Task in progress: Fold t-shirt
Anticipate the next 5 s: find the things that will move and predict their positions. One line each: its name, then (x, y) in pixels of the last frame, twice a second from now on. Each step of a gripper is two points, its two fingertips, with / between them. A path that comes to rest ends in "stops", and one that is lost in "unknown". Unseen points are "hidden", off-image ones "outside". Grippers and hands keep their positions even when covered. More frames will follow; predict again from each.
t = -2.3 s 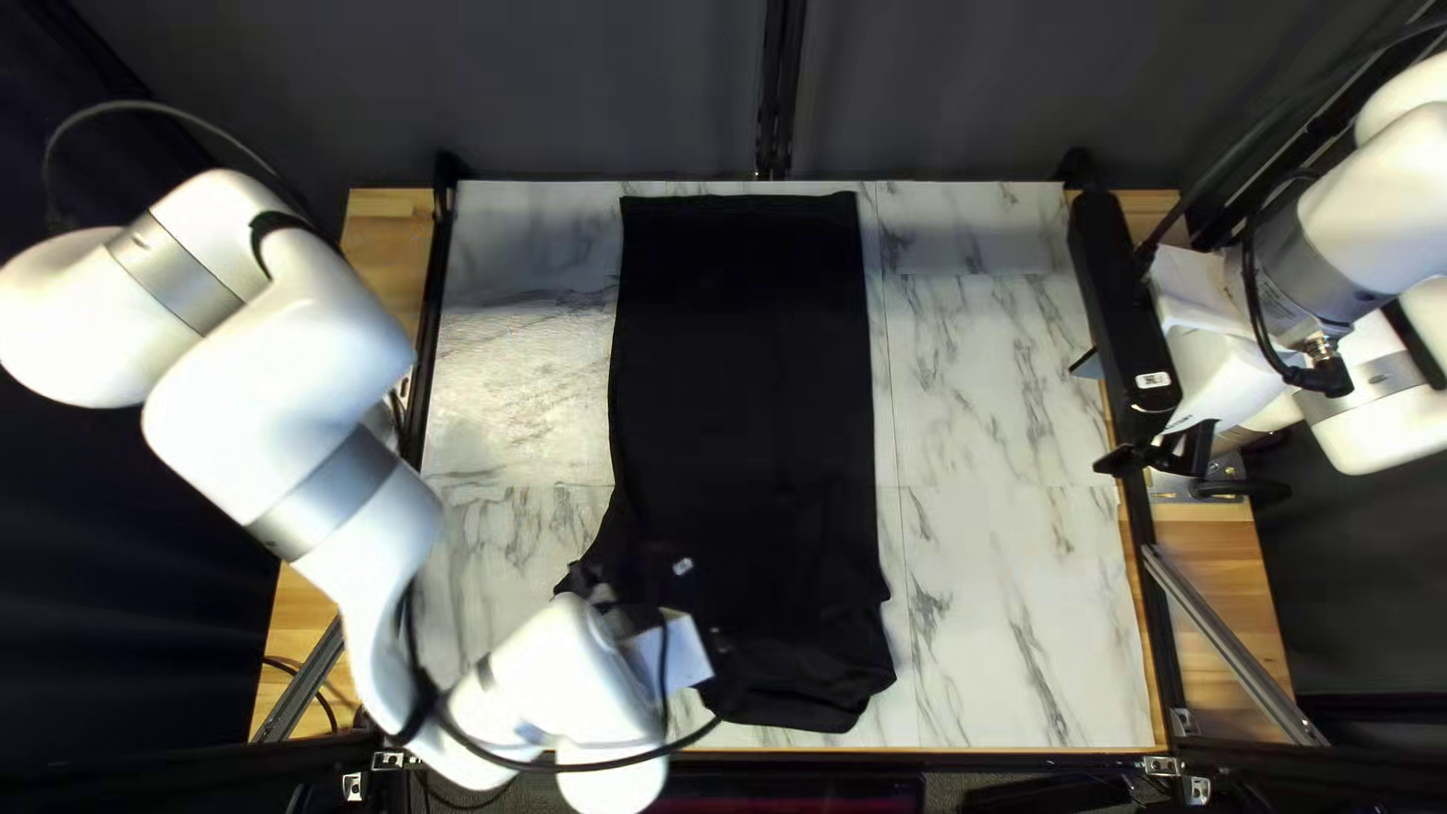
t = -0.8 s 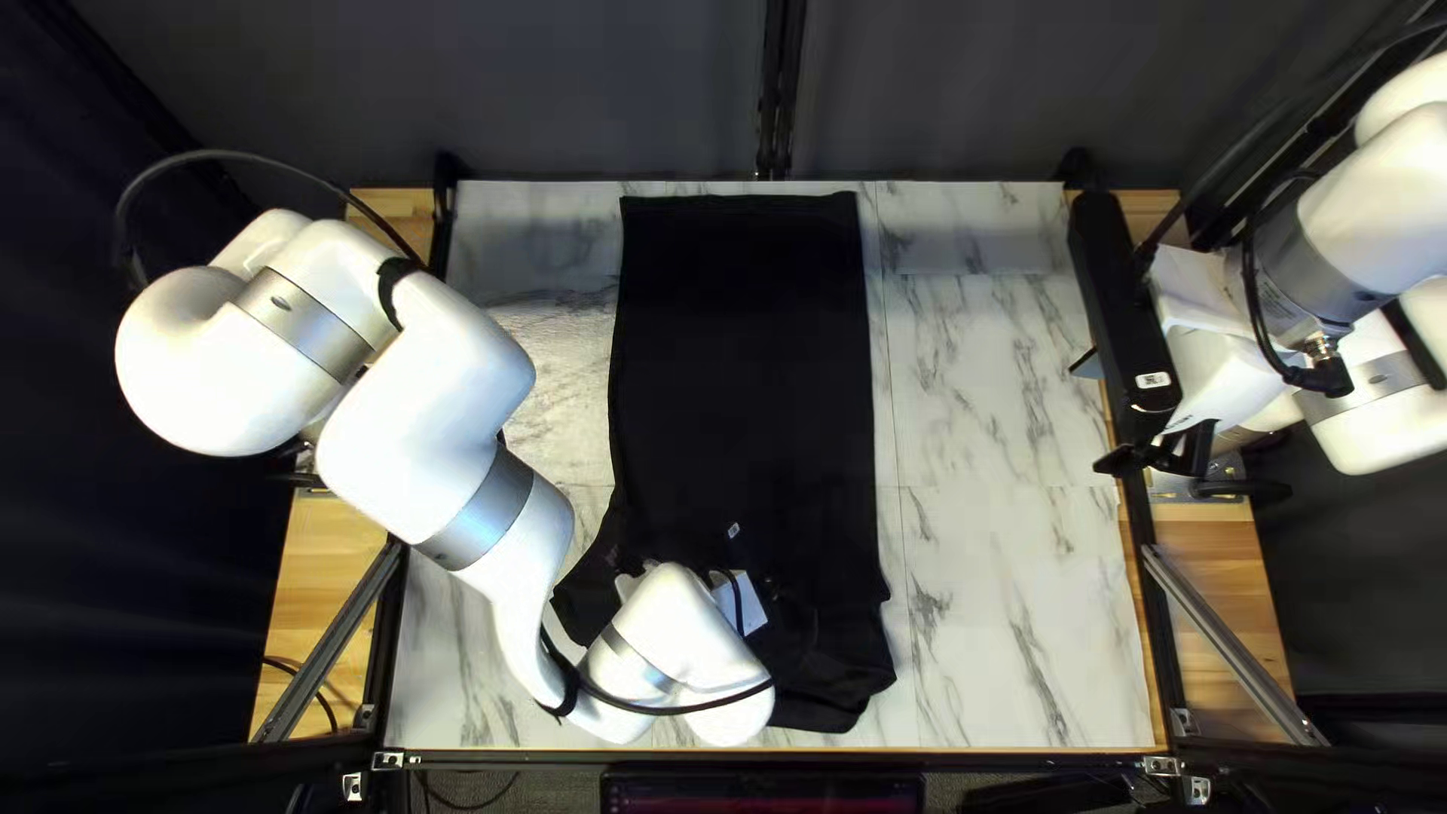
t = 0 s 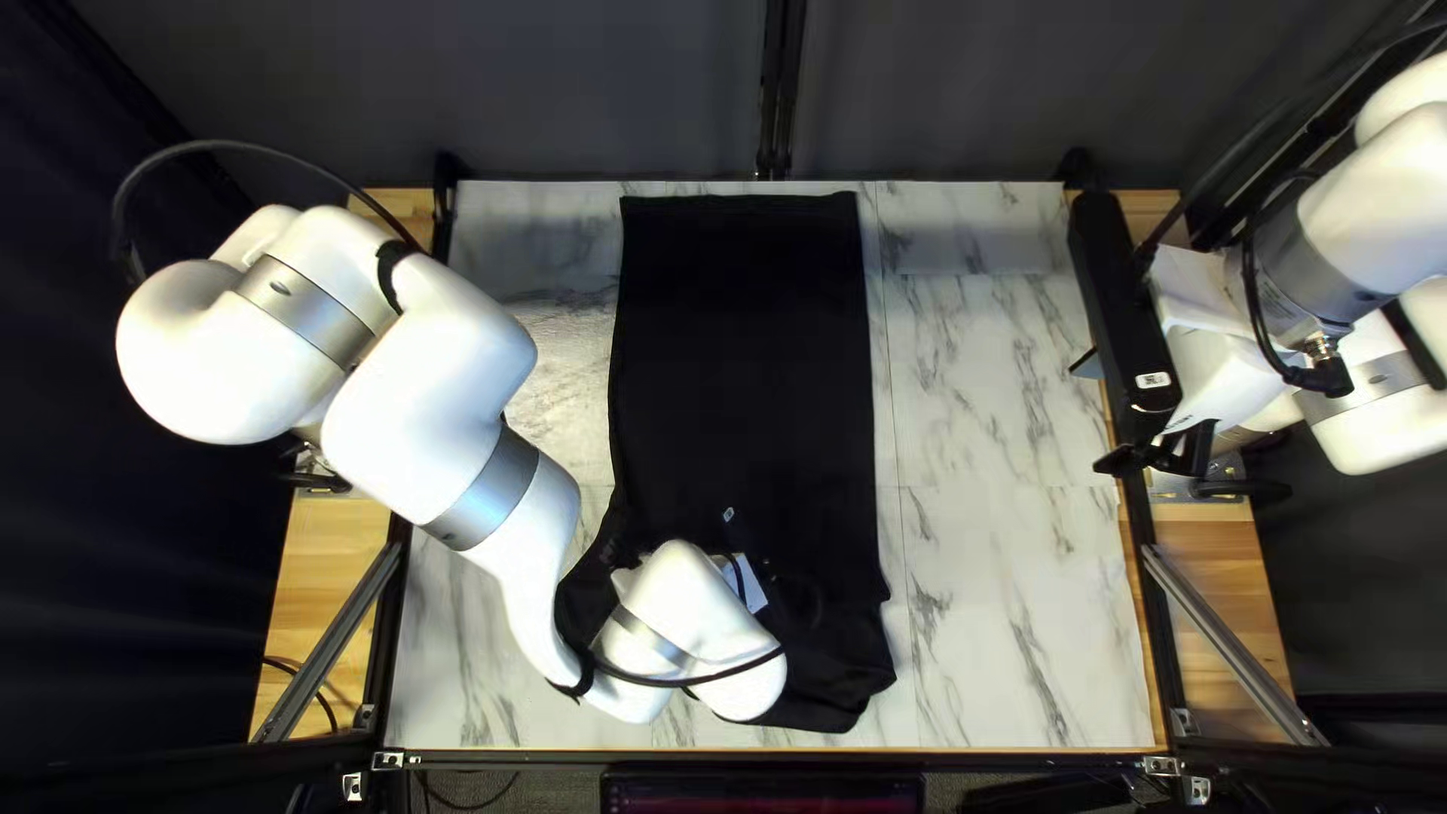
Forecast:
left gripper: (626, 556)/(690, 610) (613, 561)/(677, 615) (595, 545)/(658, 599) (582, 537)/(646, 591) (570, 529)/(634, 583) (582, 544)/(622, 579) (600, 566)/(611, 577) (589, 601)/(598, 610) (577, 610)/(586, 619) stops

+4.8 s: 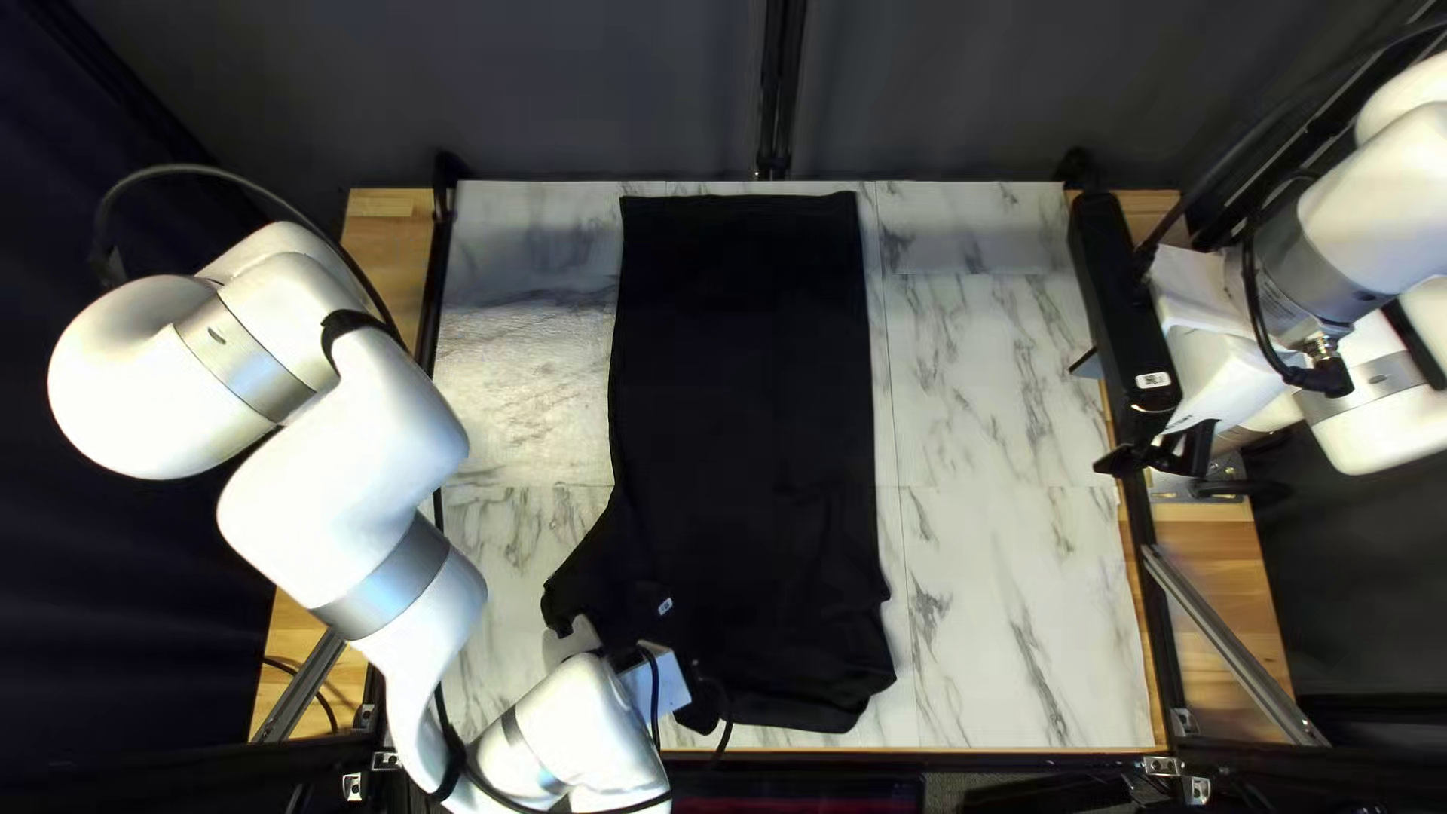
left gripper: (572, 615)/(581, 624) (558, 618)/(568, 629) (536, 585)/(588, 630) (571, 519)/(634, 577) (588, 504)/(648, 560) (603, 515)/(641, 550) (620, 510)/(634, 523) (617, 492)/(626, 501) (604, 475)/(613, 484) (559, 447)/(620, 502) (568, 497)/(638, 549)

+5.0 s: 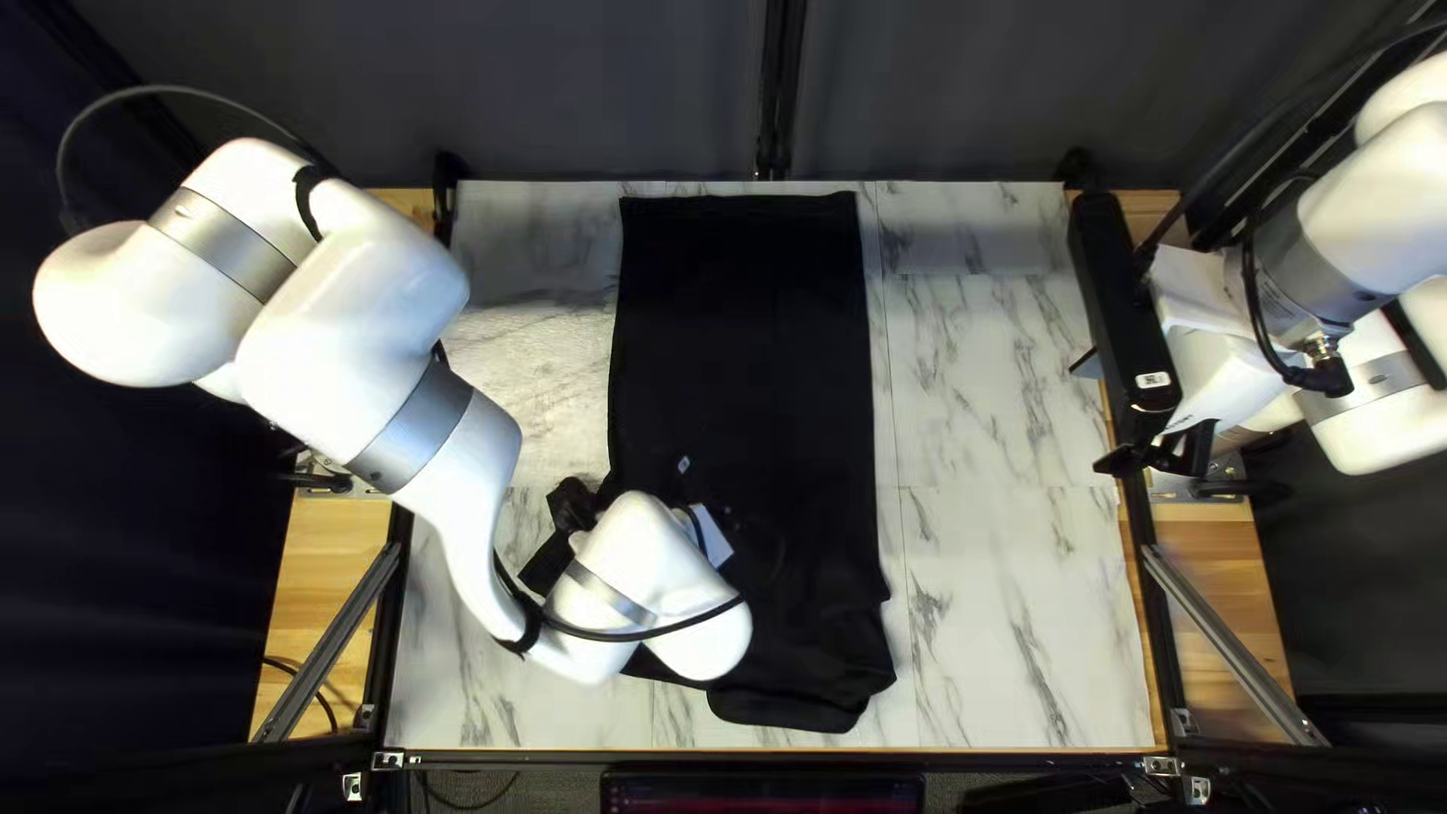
black t-shirt: (728, 470) (728, 470) (728, 470) (728, 470) (730, 469) (734, 468) (743, 465) (750, 463) (760, 462) stops
left gripper: (568, 497)/(638, 549) (524, 511)/(594, 559) (521, 521)/(591, 565) (539, 542)/(568, 559) (562, 536)/(571, 542) (594, 525)/(603, 532) (647, 535)/(656, 542) (699, 524)/(708, 530) (766, 541)/(775, 548) (807, 560)/(816, 566) (819, 581)/(828, 588)

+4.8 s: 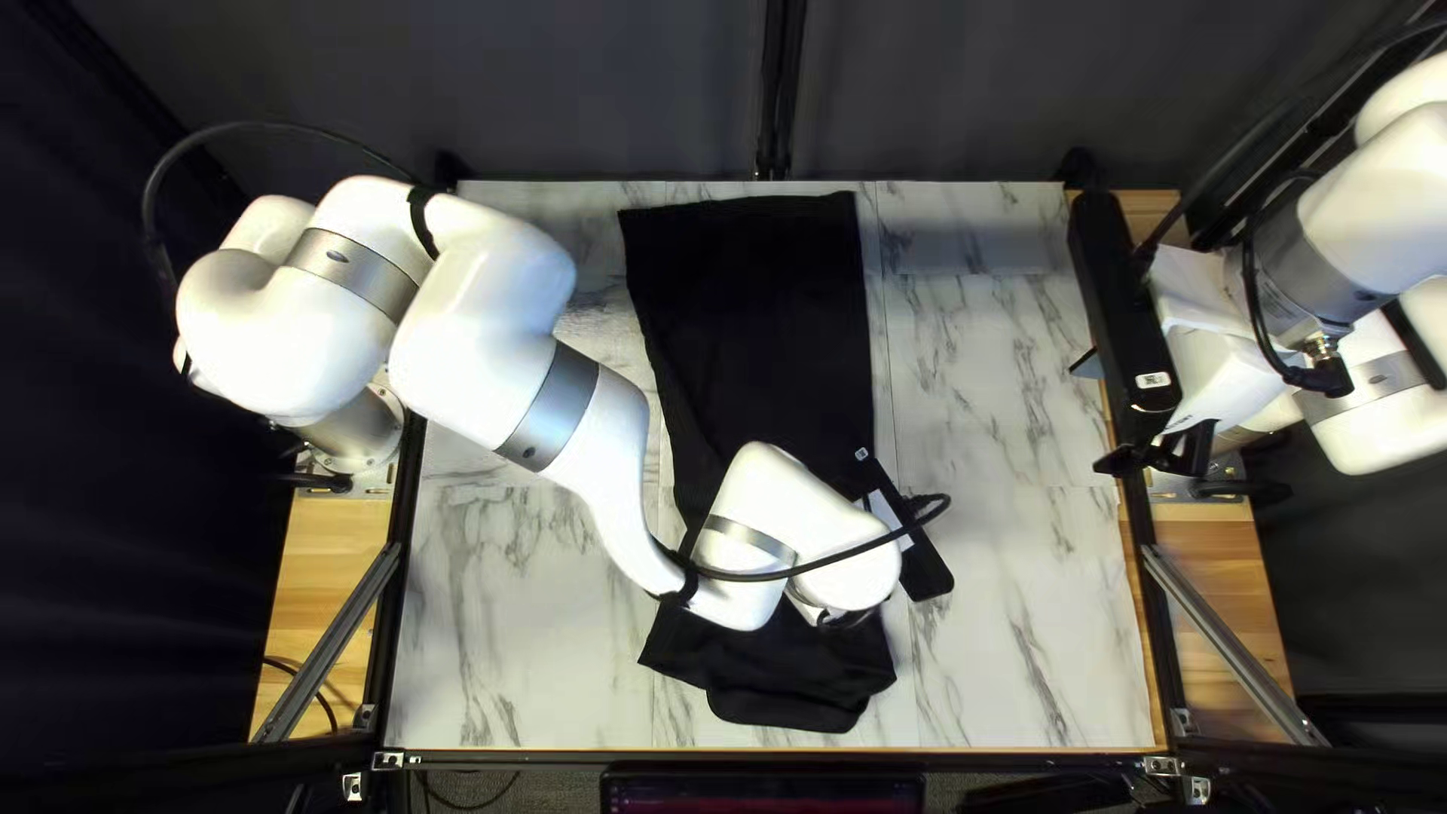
left gripper: (818, 574)/(828, 581) (821, 595)/(830, 602) (823, 606)/(839, 603) (804, 615)/(851, 574) (748, 505)/(812, 454) (719, 438)/(787, 390) (704, 396)/(773, 352) (686, 346)/(757, 307) (616, 331)/(693, 280) (588, 332)/(665, 272) (596, 334)/(668, 272)

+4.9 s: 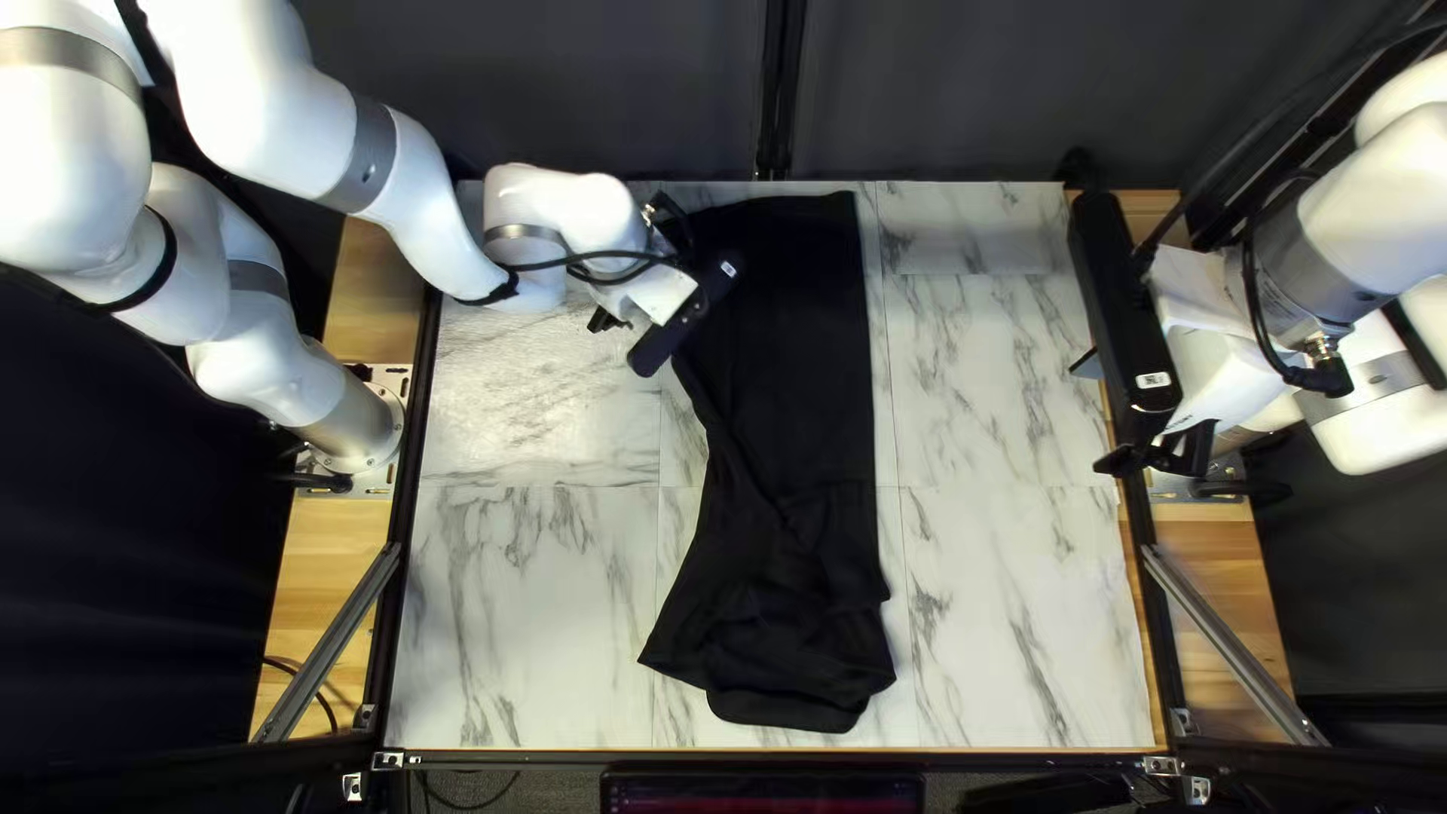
left gripper: (592, 330)/(667, 269) (607, 345)/(668, 283) (631, 315)/(648, 298) (661, 308)/(670, 299) (691, 305)/(700, 297) (701, 302)/(710, 296) (667, 299)/(676, 292) (668, 296)/(677, 289) (720, 303)/(729, 296) (747, 309)/(766, 295) (710, 315)/(762, 276)

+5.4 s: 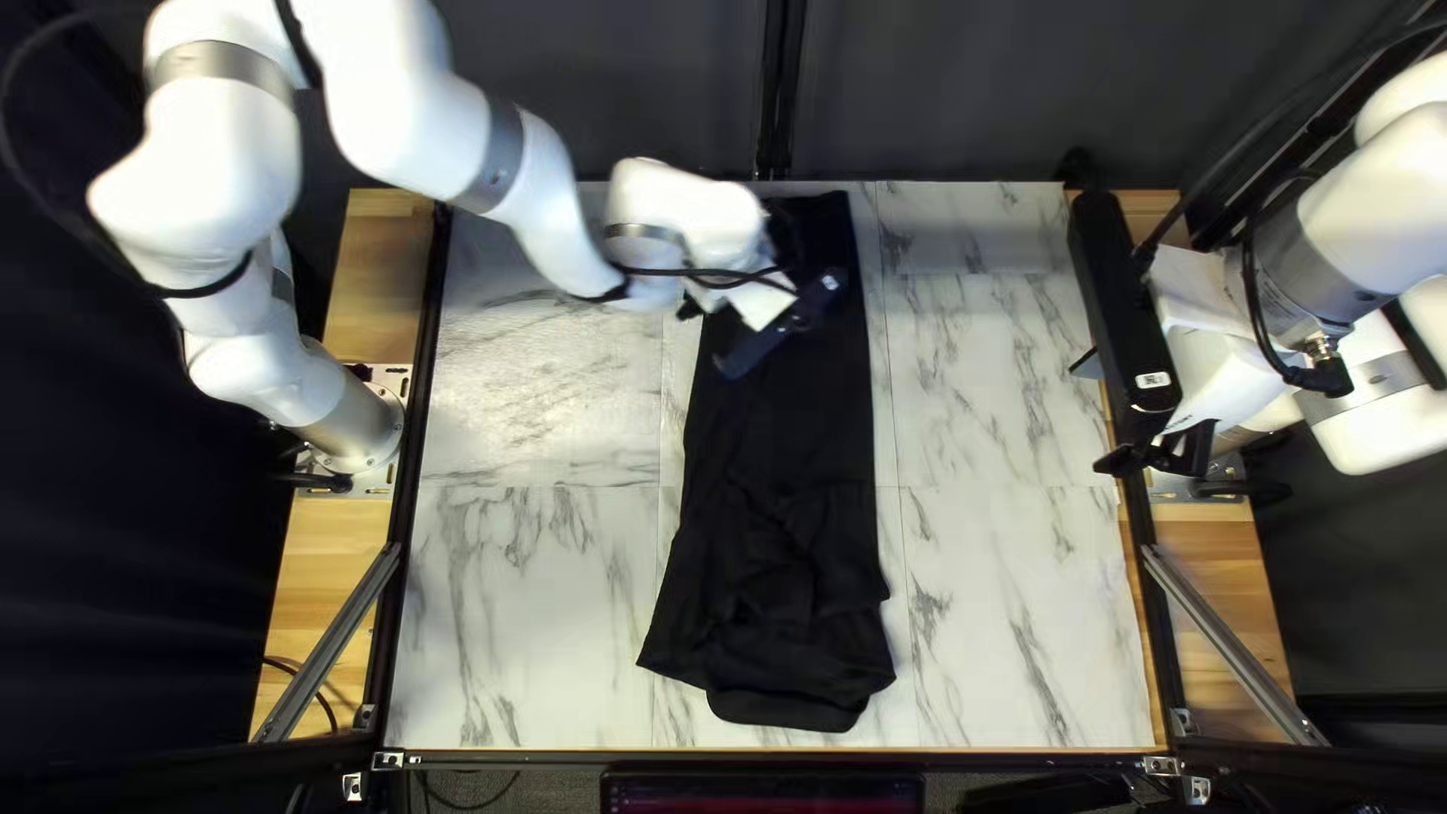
left gripper: (683, 319)/(760, 262) (657, 323)/(716, 256) (662, 332)/(717, 262) (702, 302)/(712, 288) (732, 305)/(739, 296) (752, 301)/(759, 292) (770, 293)/(777, 284) (772, 286)/(788, 263) (745, 288)/(782, 231) (724, 319)/(766, 244) (710, 319)/(746, 244)

